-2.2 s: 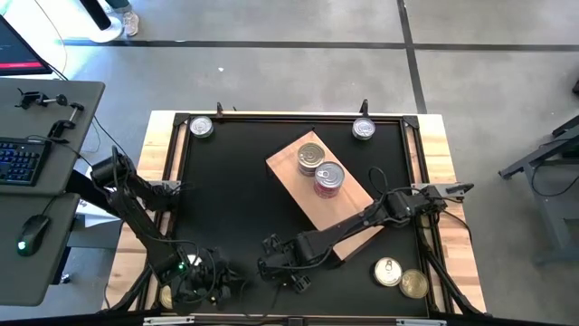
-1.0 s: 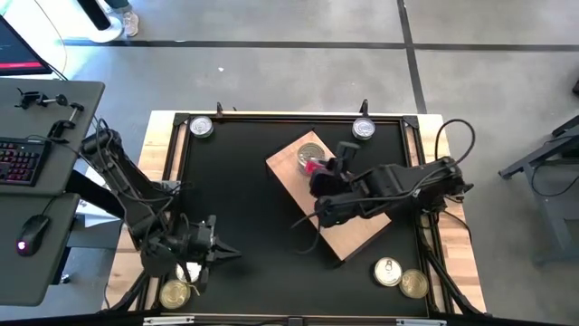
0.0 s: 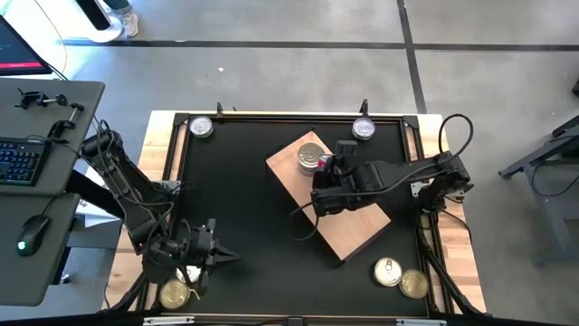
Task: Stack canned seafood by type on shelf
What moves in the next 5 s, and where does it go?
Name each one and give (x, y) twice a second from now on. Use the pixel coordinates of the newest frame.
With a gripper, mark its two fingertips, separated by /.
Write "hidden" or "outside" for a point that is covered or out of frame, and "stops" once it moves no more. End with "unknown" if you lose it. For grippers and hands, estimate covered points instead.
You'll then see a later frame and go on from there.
left gripper: (241, 257)/(240, 260) (241, 256)/(240, 259) (241, 256)/(240, 259) (241, 255)/(240, 258) (241, 254)/(240, 257) (241, 254)/(240, 256) (241, 254)/(240, 256) (241, 254)/(240, 256) (240, 259)/(240, 262) (240, 266)/(239, 269) (240, 273)/(239, 276)
right gripper: (320, 177)/(335, 158) (321, 177)/(335, 158) (322, 178)/(336, 158) (323, 179)/(337, 159) (323, 182)/(335, 160) (324, 185)/(334, 162) (324, 187)/(334, 162) (324, 189)/(334, 161) (320, 209)/(329, 183) (314, 233)/(324, 212) (309, 258)/(319, 241)

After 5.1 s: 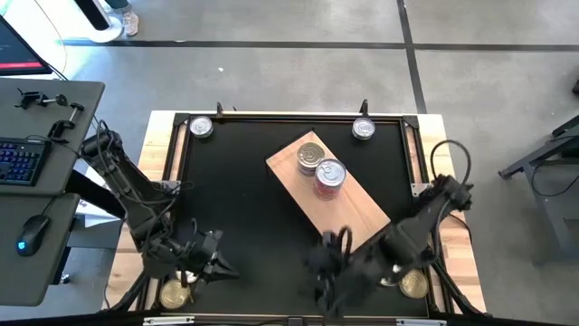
wooden shelf: (328, 197) (328, 197) (327, 195) (321, 187) (314, 177) stops
red can with silver lid: (330, 175) (330, 175) (329, 174) (323, 166) (316, 155) stops
stack of red cans: (327, 184) (327, 184) (326, 183) (321, 175) (314, 165) stops
pale gold pull-tab can: (310, 158) (310, 158) (310, 157) (305, 150) (299, 140) stops
pale gold pull-tab can: (387, 272) (387, 272) (387, 272) (387, 272) (387, 272) (387, 272) hidden (328, 276) (286, 268) (274, 262) (273, 259)
left gripper: (240, 274)/(239, 277) (250, 262)/(249, 264) (250, 262)/(249, 265) (249, 264)/(248, 267) (249, 264)/(248, 266) (253, 270)/(251, 273) (262, 286)/(261, 288) (263, 287)/(261, 290) (260, 272)/(254, 285) (267, 260)/(261, 277) (274, 253)/(270, 270)
right gripper: (308, 263)/(318, 246) (346, 291)/(353, 283) (347, 272)/(351, 268) (336, 248)/(338, 245) (341, 250)/(348, 242) (367, 272)/(379, 255) (368, 281)/(382, 262) (330, 285)/(339, 264) (282, 280)/(286, 256) (273, 274)/(277, 252) (273, 271)/(278, 249)

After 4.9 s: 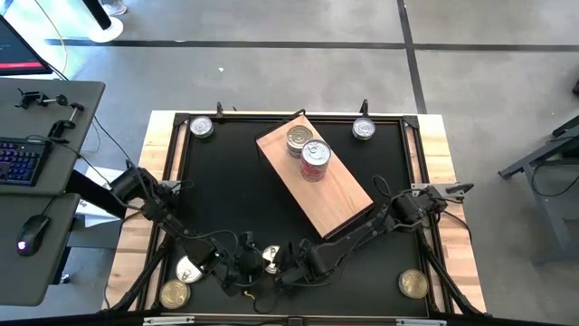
pale gold pull-tab can: (273, 259) (272, 258) (271, 260) hidden (270, 239) (268, 235) (269, 238) (270, 230) (275, 171) (301, 120) (343, 106)
left gripper: (274, 253)/(270, 271) (274, 254)/(270, 270) (270, 261)/(266, 276) (254, 274)/(249, 285) (232, 263)/(229, 272) (229, 262)/(227, 270) (230, 262)/(228, 268) (231, 260)/(229, 266) (235, 259)/(233, 263) (242, 256)/(241, 260) (259, 242)/(258, 245)
right gripper: (274, 271)/(279, 249) (270, 271)/(275, 248) (265, 271)/(270, 249) (259, 267)/(264, 245) (260, 254)/(265, 232) (258, 248)/(264, 225) (258, 251)/(264, 228) (261, 243)/(267, 220) (274, 185)/(280, 161) (299, 134)/(304, 111) (339, 117)/(347, 97)

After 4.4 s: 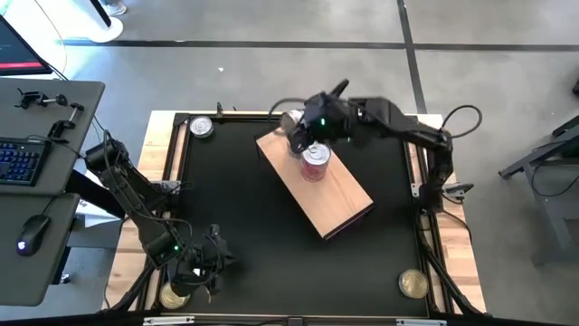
pale gold pull-tab can: (293, 123) (334, 109) (358, 99) (316, 106) (303, 120) (300, 127) (297, 133) stops
left gripper: (239, 259)/(237, 263) (256, 245)/(255, 248) (272, 230)/(271, 233) (279, 217)/(278, 219) (277, 222)/(276, 225) (275, 226)/(274, 229) (274, 230)/(273, 233) stops
right gripper: (290, 137)/(295, 114) (331, 121)/(338, 100) (355, 108)/(364, 90) (319, 111)/(325, 99) (307, 124)/(312, 112) (304, 130)/(308, 118) (301, 136)/(304, 124) stops

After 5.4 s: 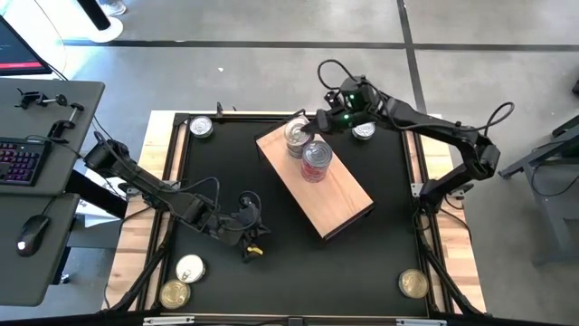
dark gold can: (413, 283) (413, 283) (413, 283) (413, 283) (413, 283) (413, 283) (413, 283) (413, 283) (413, 287) (366, 273) (312, 270)
left gripper: (272, 230)/(271, 233) (272, 230)/(271, 233) (272, 231)/(271, 233) (266, 229)/(265, 231) (256, 214)/(255, 216) (268, 195)/(267, 198) (269, 207)/(268, 210) (247, 236)/(246, 239) (257, 264)/(256, 266) (269, 282)/(266, 285) (269, 289)/(265, 293)
right gripper: (300, 130)/(306, 121) (300, 125)/(305, 119) (300, 121)/(305, 116) (306, 115)/(311, 112) (326, 114)/(329, 110) (368, 154)/(370, 147) (379, 238)/(380, 220) (392, 286)/(397, 264) (398, 295)/(406, 273) (356, 285)/(363, 261) (307, 280)/(314, 258)

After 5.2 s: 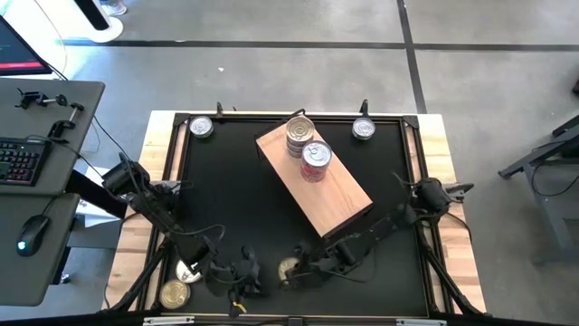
dark gold can: (290, 270) (289, 266) (289, 266) (291, 267) (289, 265) (284, 273) (280, 275) (277, 276) (275, 276) (276, 273) (279, 269)
left gripper: (268, 292)/(264, 296) (273, 269)/(266, 284) (290, 249)/(280, 273) (293, 254)/(282, 276) (295, 254)/(283, 276) (289, 261)/(279, 283) (287, 264)/(276, 285) (285, 267)/(274, 286) (285, 268)/(274, 286) (287, 266)/(277, 283) (289, 263)/(280, 280)
right gripper: (288, 280)/(295, 258) (298, 278)/(302, 259) (304, 276)/(306, 268) (303, 275)/(304, 269) (300, 271)/(301, 264) (295, 283)/(297, 274) (291, 286)/(293, 277) (288, 286)/(290, 277) (284, 284)/(286, 272) (280, 279)/(283, 262) (279, 276)/(282, 254)

